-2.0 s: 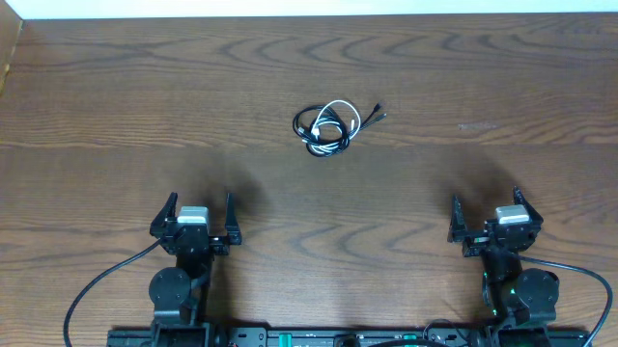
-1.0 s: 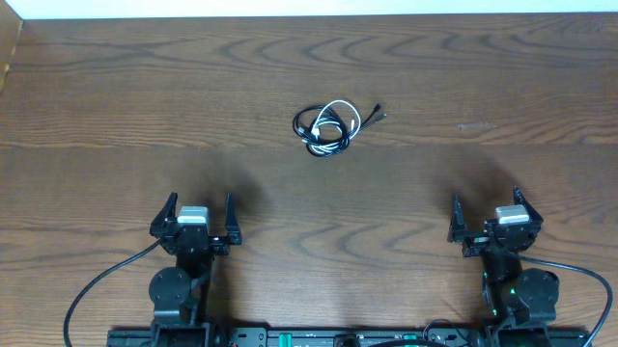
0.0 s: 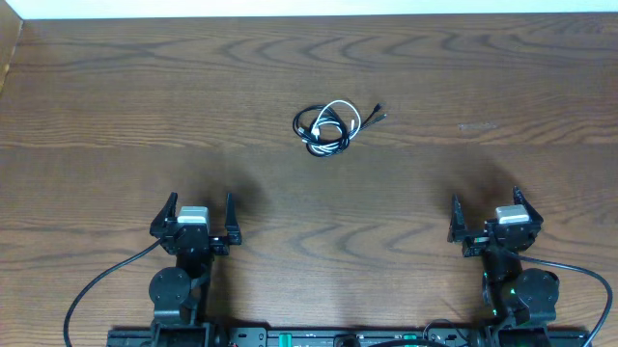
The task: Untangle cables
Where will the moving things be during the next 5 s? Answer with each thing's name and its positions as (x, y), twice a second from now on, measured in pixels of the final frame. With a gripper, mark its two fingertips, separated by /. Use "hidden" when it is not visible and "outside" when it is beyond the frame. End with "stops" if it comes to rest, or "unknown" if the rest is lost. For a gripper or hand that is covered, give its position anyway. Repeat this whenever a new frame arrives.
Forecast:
robot's left gripper: (178, 195)/(229, 197) (178, 195)/(229, 197) (178, 196)/(229, 196) (184, 200)/(232, 197) (183, 174)/(232, 171) (191, 195)/(240, 191) (187, 189)/(238, 185) (188, 151)/(236, 141) (207, 128)/(254, 118) (253, 115)/(298, 118) (271, 130)/(307, 118)
robot's right gripper: (455, 197)/(510, 190) (455, 197)/(510, 190) (455, 196)/(510, 190) (456, 199)/(511, 194) (460, 189)/(516, 184) (455, 181)/(509, 175) (454, 170)/(508, 163) stops

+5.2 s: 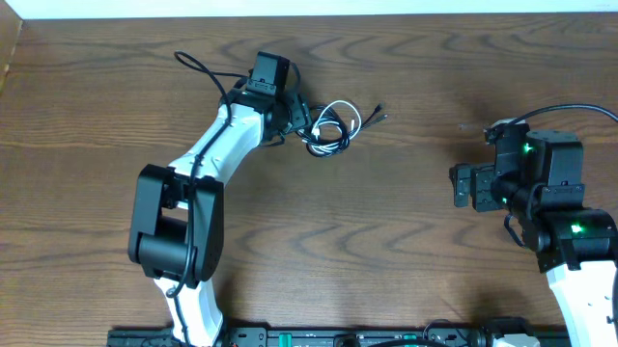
white cable: (332, 127) (333, 128) (333, 141) (331, 175) (352, 175) (372, 179) (380, 183) (383, 185) (386, 188) (385, 177) (384, 167)
black cable: (329, 130) (330, 131) (336, 137) (342, 152) (361, 159) (376, 170) (382, 176) (382, 177) (382, 177) (380, 166) (377, 154)
black cable: (332, 130) (334, 131) (340, 138) (346, 153) (362, 159) (376, 171) (379, 178) (377, 180) (375, 181) (379, 170) (384, 158)
robot's left gripper: (278, 125)/(305, 115) (291, 128)/(302, 124) (305, 130)/(306, 130) (340, 134)/(341, 134) (358, 144)/(359, 145) (390, 154)/(392, 155) (304, 138)/(336, 143) (316, 161)/(340, 164) (354, 178)/(379, 183) (364, 191)/(366, 191) (301, 139)/(303, 139)
robot's right gripper: (452, 171)/(506, 163) (452, 171)/(506, 163) (447, 171)/(500, 163) (418, 169)/(459, 156) (403, 161)/(432, 155) (391, 154)/(400, 151) (408, 160)/(408, 160) (417, 160)/(417, 160) (417, 161)/(417, 161) (422, 167)/(422, 167) (475, 182)/(475, 182)

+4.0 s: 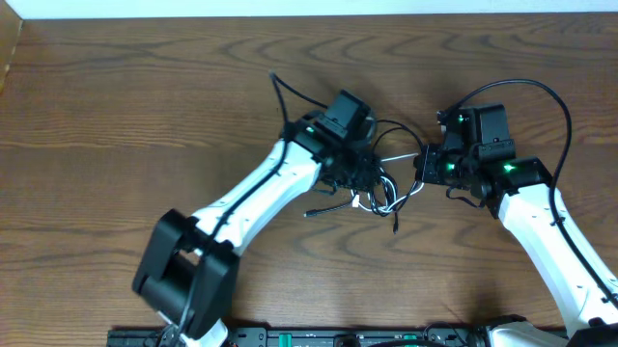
white cable: (386, 188) (385, 177) (384, 167) (379, 175) (348, 152) (314, 162) (307, 164) (306, 164) (306, 164) (309, 158) (320, 143)
black cable: (382, 177) (380, 166) (377, 154) (355, 147) (351, 149) (323, 161) (317, 164) stops
black cable: (375, 181) (379, 170) (384, 158) (355, 156) (351, 156) (327, 165) (322, 167) stops
robot's left gripper: (354, 178)/(379, 183) (364, 191)/(366, 191) (301, 139)/(303, 139) (300, 134)/(302, 134) (324, 124)/(326, 124) (291, 124)/(319, 135) (264, 148)/(294, 152) (243, 152)/(279, 145) (240, 149)/(276, 138) (264, 145)/(293, 131) (310, 108)/(311, 108)
robot's right gripper: (417, 161)/(417, 161) (422, 167)/(422, 167) (475, 182)/(475, 182) (438, 158)/(460, 163) (418, 161)/(444, 162) stops

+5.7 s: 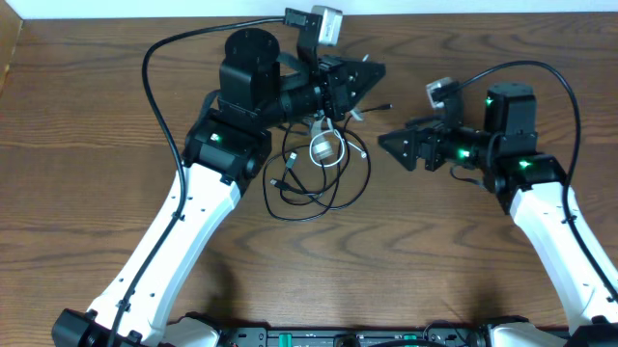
white cable: (334, 133) (334, 125) (340, 125) (342, 123) (344, 123) (345, 123) (345, 123) (345, 123) (346, 123) (352, 123) (365, 123)
robot's left gripper: (382, 67)/(383, 68) (396, 51)/(397, 52) (405, 53)/(406, 54) (410, 54)/(410, 54) (421, 59)/(422, 59) (420, 60)/(421, 61) (421, 56)/(421, 57) (421, 56)/(421, 57) (425, 60)/(426, 61) (425, 60)/(427, 61) (368, 65)/(389, 74)
robot's right gripper: (379, 138)/(403, 125) (350, 137)/(370, 108) (347, 120)/(365, 89) (343, 111)/(360, 81) (353, 90)/(353, 89) (349, 100)/(357, 91) (339, 118)/(351, 96) (337, 116)/(350, 89) (341, 103)/(350, 88) (346, 95)/(346, 95) (358, 112)/(358, 112)

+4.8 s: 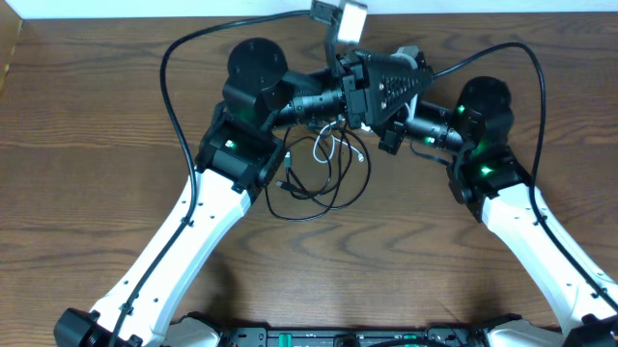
white cable: (359, 123) (375, 121) (408, 93) (531, 13) (595, 144) (594, 126) (590, 165) (558, 182) stops
black cable: (317, 164) (317, 164) (330, 152) (338, 152) stops
black cable: (322, 167) (322, 167) (332, 161) (343, 159) stops
robot's left gripper: (412, 69)/(426, 79) (300, 95)/(330, 94) (237, 139)/(274, 135) (233, 143)/(270, 139) (231, 154)/(268, 150) (231, 155)/(268, 151) (230, 160)/(267, 156) (230, 160)/(267, 156) (200, 175)/(239, 166) (165, 187)/(201, 170) (165, 188)/(201, 170)
robot's right gripper: (346, 100)/(346, 100) (383, 107)/(383, 107) (435, 61)/(435, 61) outside outside (616, 76)/outside (605, 172)/outside (569, 151)/(608, 188) (371, 154)/(408, 146) (358, 183)/(387, 189) (376, 186)/(378, 187)

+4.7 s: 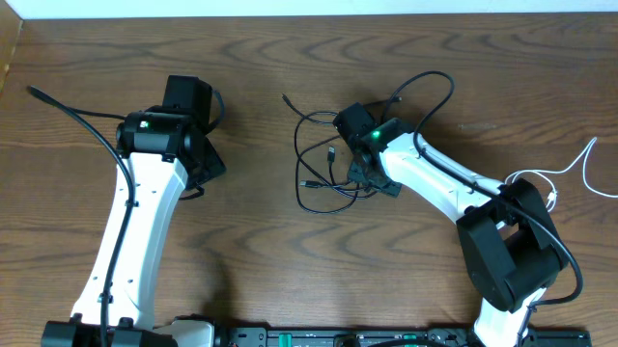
black cable: (338, 152) (338, 152) (338, 151) (338, 150) (338, 150) (339, 151) (340, 152) (342, 153) (358, 145) (403, 117) (442, 111)
black cable: (343, 159) (346, 160) (349, 160) (351, 161) (351, 161) (354, 160) (360, 159) (367, 157) (392, 143) (455, 103) (468, 77)
robot's right gripper: (364, 175)/(388, 185) (378, 179)/(378, 179) (501, 52)/(509, 55) (375, 132)/(395, 134) (330, 152)/(347, 153) (321, 137)/(339, 150) (328, 138)/(341, 147) (331, 142)/(331, 142) (357, 98)/(357, 98) (520, 36)/(520, 36) (503, 4)/(503, 4)

